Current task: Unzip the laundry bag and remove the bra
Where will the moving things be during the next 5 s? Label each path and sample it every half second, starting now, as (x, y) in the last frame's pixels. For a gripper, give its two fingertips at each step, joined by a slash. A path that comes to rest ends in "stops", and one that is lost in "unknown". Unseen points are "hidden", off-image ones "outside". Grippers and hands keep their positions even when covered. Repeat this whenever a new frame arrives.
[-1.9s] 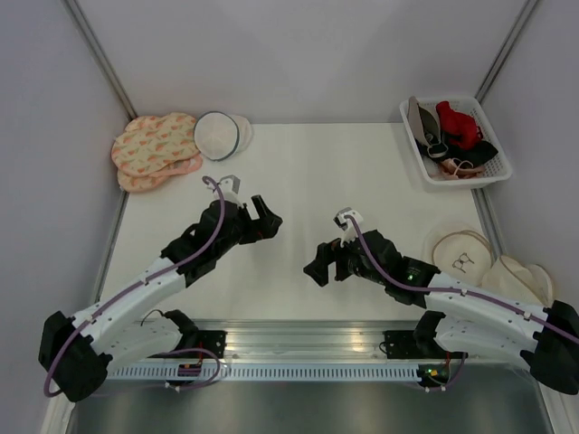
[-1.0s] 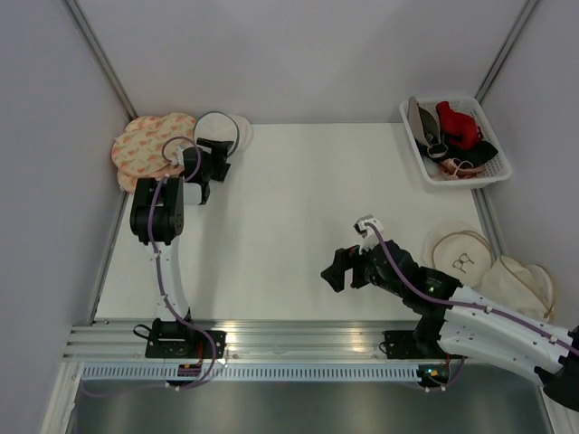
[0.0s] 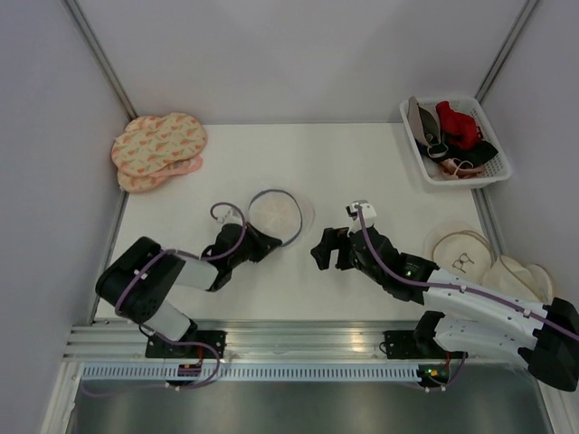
white mesh laundry bag: (280, 217) (260, 224) (262, 236) (268, 238) (292, 243) (312, 246) (315, 245) (318, 243) (307, 237) (305, 238) (303, 245)
robot's left gripper: (279, 240)/(279, 240) (271, 240)/(271, 240) (276, 248)/(276, 248) (277, 253)/(277, 253) (268, 259)/(282, 252) (260, 264)/(283, 260) (293, 253)/(310, 258) (313, 257)/(313, 257) (303, 243)/(303, 243) (302, 240)/(302, 240) (301, 247)/(301, 247)
robot's right gripper: (312, 251)/(340, 246) (302, 250)/(321, 256) (285, 251)/(296, 259) (288, 240)/(288, 240) (314, 243)/(314, 243) (337, 253)/(337, 253) (337, 249)/(337, 249) (340, 245)/(340, 245) (336, 240)/(357, 236) (324, 268)/(337, 262) (317, 268)/(327, 264)

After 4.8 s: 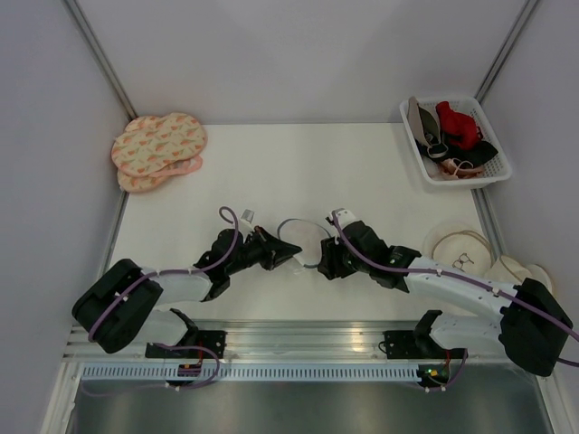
white mesh laundry bag: (303, 245) (304, 244) (305, 243) (317, 231) (313, 230) (304, 235) (302, 239) (308, 236) (316, 231) (316, 251) (309, 260)
robot's left gripper: (301, 249)/(301, 249) (302, 247)/(302, 247) (303, 248)/(303, 248) (306, 237)/(307, 236) (280, 244)/(298, 233) (272, 258)/(285, 242) (287, 247)/(289, 243) (284, 238)/(284, 238) (285, 217)/(300, 205) (281, 255)/(294, 239) (298, 244)/(298, 244)
robot's right gripper: (319, 268)/(331, 262) (318, 267)/(322, 266) (328, 264)/(328, 264) (348, 254)/(348, 254) (326, 257)/(326, 257) (295, 264)/(295, 264) (295, 270)/(295, 270) (330, 261)/(330, 261) (341, 247)/(341, 247) (295, 261)/(295, 261) (291, 265)/(291, 265)

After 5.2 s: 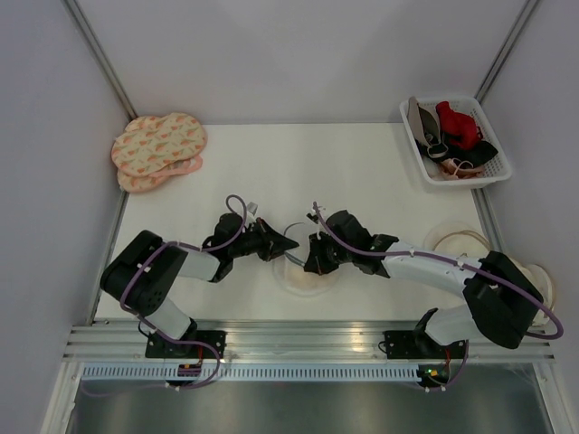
white mesh laundry bag: (306, 259) (310, 240) (312, 237) (318, 255) (314, 253) (309, 242) (306, 238) (308, 237) (310, 236) (314, 241) (329, 260)
beige bra: (306, 269) (308, 249) (309, 242) (314, 252) (311, 252) (304, 246) (302, 242) (306, 238) (307, 237) (308, 239) (308, 246)
robot's left gripper: (297, 244)/(297, 244) (303, 221)/(305, 220) (281, 236)/(297, 223) (303, 246)/(305, 243) (303, 240)/(303, 240) (289, 240)/(305, 227) (273, 242)/(292, 230) (288, 239)/(288, 239) (286, 237)/(286, 237) (284, 236)/(284, 236) (281, 246)/(281, 246)
robot's right gripper: (306, 267)/(306, 267) (345, 245)/(345, 245) (322, 254)/(322, 254) (299, 260)/(299, 260) (307, 276)/(307, 276) (340, 274)/(340, 274) (338, 267)/(338, 267) (335, 263)/(336, 263) (333, 232)/(363, 232) (320, 234)/(350, 229) (377, 225)/(410, 229)

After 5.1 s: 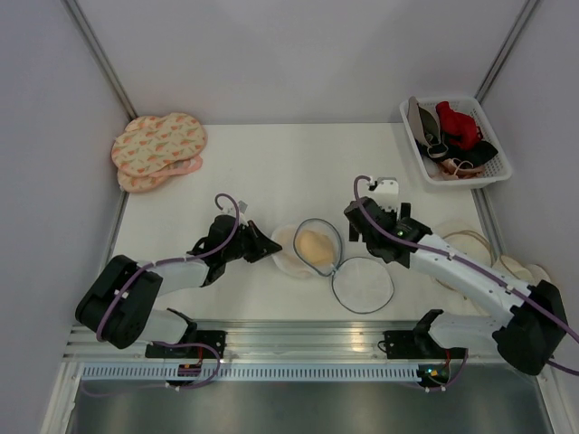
white mesh laundry bag: (331, 263) (332, 262) (336, 263) (342, 265) (324, 270) (335, 273) (340, 275) (339, 275) (339, 276) (347, 280) (352, 281)
beige bra: (308, 247) (308, 247) (312, 247) (319, 249) (309, 257) (317, 260) (320, 262) (322, 262) (326, 261) (331, 262) (333, 255)
robot's left gripper: (280, 247)/(280, 247) (281, 246)/(281, 246) (283, 246)/(283, 246) (278, 248)/(284, 243) (277, 250)/(284, 245) (265, 237)/(279, 233) (274, 245)/(283, 246) (281, 246)/(290, 251) (282, 247)/(290, 250) (292, 252)/(298, 253) (310, 253)/(310, 253)
robot's right gripper: (362, 228)/(395, 229) (310, 248)/(336, 242) (310, 253)/(310, 253) (330, 248)/(330, 248) (321, 258)/(321, 258) (331, 257)/(331, 257) (329, 257)/(329, 257) (326, 258)/(326, 258) (325, 258)/(325, 258) (325, 255)/(325, 255) (325, 249)/(325, 249)

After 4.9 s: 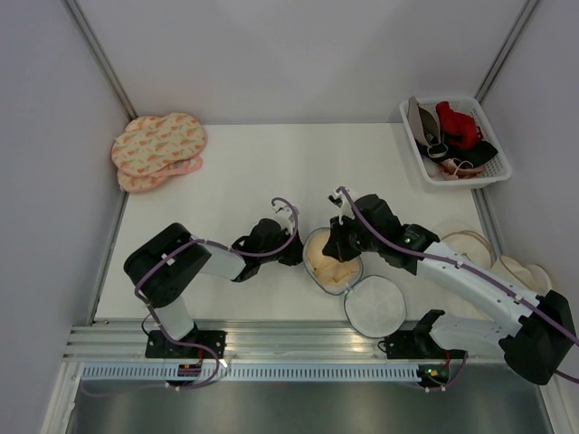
white mesh laundry bag: (351, 281) (356, 280) (359, 277) (360, 276) (360, 276) (360, 276) (362, 277) (363, 278) (363, 278) (362, 277) (357, 270)
beige bra: (333, 259) (335, 224) (397, 154) (467, 143) (445, 149) (444, 151) (451, 153) (454, 155) stops
robot's left gripper: (308, 254)/(309, 254) (315, 251)/(315, 251) (314, 255)/(314, 255) (311, 258)/(311, 258) (312, 258)/(312, 258) (312, 257)/(312, 257) (312, 257)/(312, 257) (300, 246)/(300, 246) (304, 240)/(316, 247) (335, 241)/(345, 254) (318, 235)/(318, 235)
robot's right gripper: (324, 250)/(324, 250) (337, 215)/(337, 215) (403, 131)/(403, 131) (486, 105)/(486, 105) (421, 139)/(421, 139) (423, 138)/(423, 138) (442, 145)/(455, 160) (424, 135)/(451, 153) (388, 220)/(416, 233) (384, 234)/(412, 246) (385, 234)/(413, 246)

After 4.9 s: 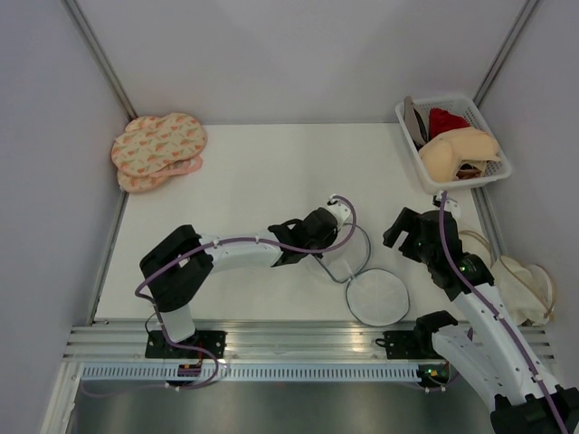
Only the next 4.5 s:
white mesh laundry bag: (360, 273) (333, 243) (328, 239) (324, 238) (338, 220) (281, 218) (279, 227) (344, 202) (337, 212) (334, 216)
robot's left gripper: (322, 240)/(322, 240) (282, 234)/(282, 234) (281, 248)/(295, 242) (276, 238)/(299, 228) (251, 252)/(272, 243) (249, 258)/(272, 249) (239, 262)/(262, 252) stops
robot's right gripper: (386, 234)/(413, 246) (379, 244)/(406, 256) (362, 252)/(381, 263) (366, 252)/(369, 254) (388, 217)/(388, 217) (317, 214)/(317, 214) (313, 220)/(313, 220) (365, 201)/(365, 201) (332, 238)/(353, 219) (324, 215)/(355, 206)

